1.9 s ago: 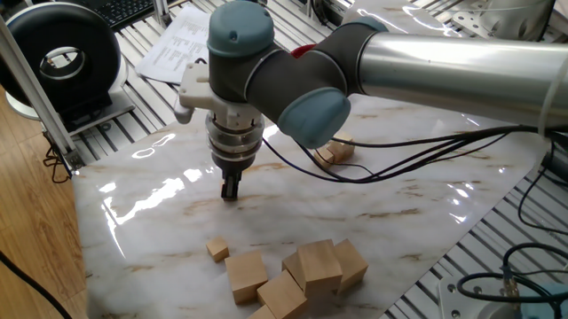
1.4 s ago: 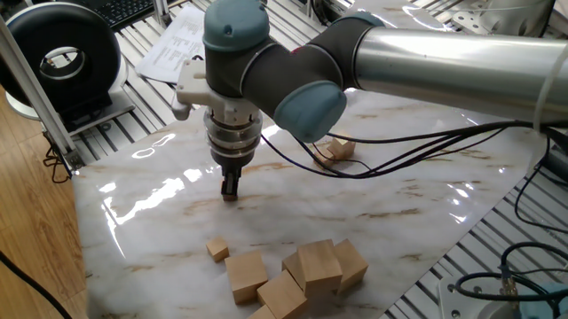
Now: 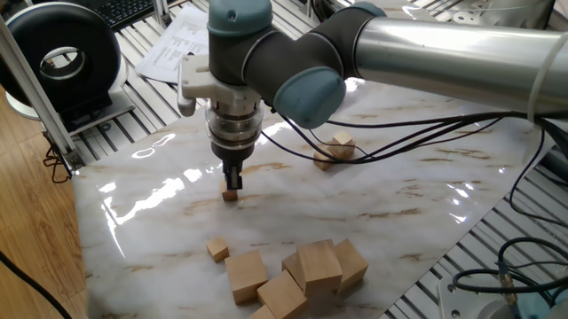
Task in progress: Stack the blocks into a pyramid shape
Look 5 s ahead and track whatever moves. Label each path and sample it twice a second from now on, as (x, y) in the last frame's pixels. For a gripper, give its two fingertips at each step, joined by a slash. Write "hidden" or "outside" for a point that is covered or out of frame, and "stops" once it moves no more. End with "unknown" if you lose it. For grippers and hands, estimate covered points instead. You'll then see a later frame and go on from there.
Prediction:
small wooden cube: (230, 191) (230, 191) (230, 191) (230, 191) (230, 191) (230, 191) (230, 193) (230, 195) (233, 191) (235, 178) (239, 166)
gripper: (232, 201)/(230, 164) (236, 198)/(234, 162) (228, 199)/(228, 169) (226, 197)/(227, 171) (224, 199)/(225, 174) (227, 203)/(228, 178) (231, 204)/(230, 183) (231, 200)/(231, 188) (235, 190)/(235, 189) (238, 179)/(238, 178) (241, 168)/(241, 168)

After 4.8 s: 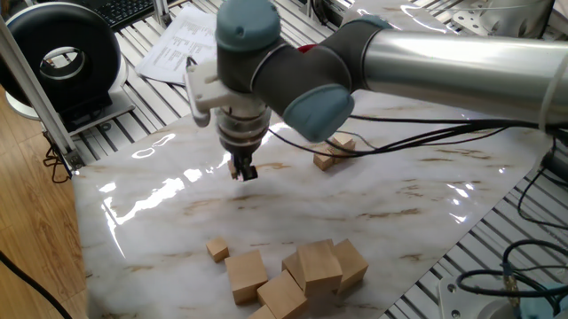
small wooden cube: (237, 169) (251, 163) (261, 159) (264, 156) (265, 154) (261, 154) (276, 148) (302, 137) (319, 136) (327, 138) (328, 139)
gripper: (239, 171)/(239, 171) (248, 166)/(248, 165) (267, 161)/(266, 161) (269, 159)/(269, 158) (264, 157)/(264, 156) (260, 158)/(260, 157) (270, 154)/(270, 154) (296, 143)/(296, 143) (320, 139)/(320, 138) (328, 140)/(327, 140) (328, 140)/(328, 140)

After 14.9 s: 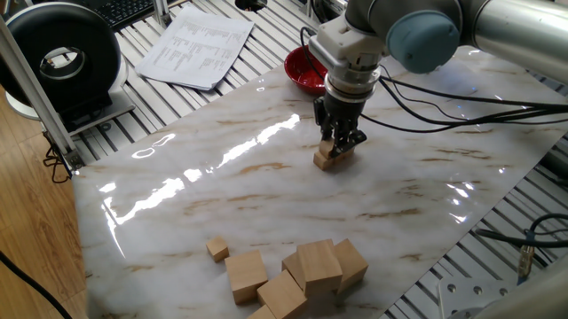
gripper: (330, 152)/(329, 151) (332, 152)/(330, 151) (334, 153)/(330, 149) (335, 154)/(329, 148) (337, 156)/(327, 146) (340, 158)/(326, 145) (341, 159)/(325, 144) (344, 159)/(324, 142) (345, 160)/(325, 141) (340, 160)/(320, 140) (326, 162)/(308, 141)

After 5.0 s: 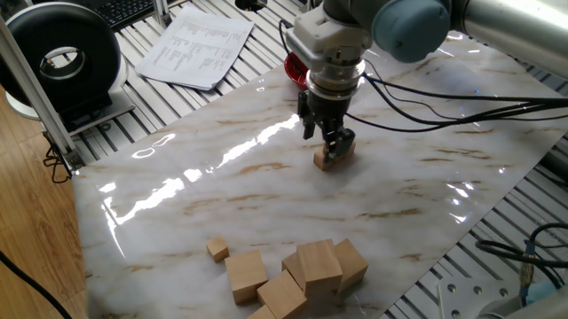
gripper: (326, 161)/(309, 140) (321, 162)/(305, 142) (322, 163)/(306, 142) (326, 160)/(313, 144) (333, 161)/(319, 143) (343, 156)/(326, 139) (349, 153)/(332, 135) (356, 152)/(339, 135) stops

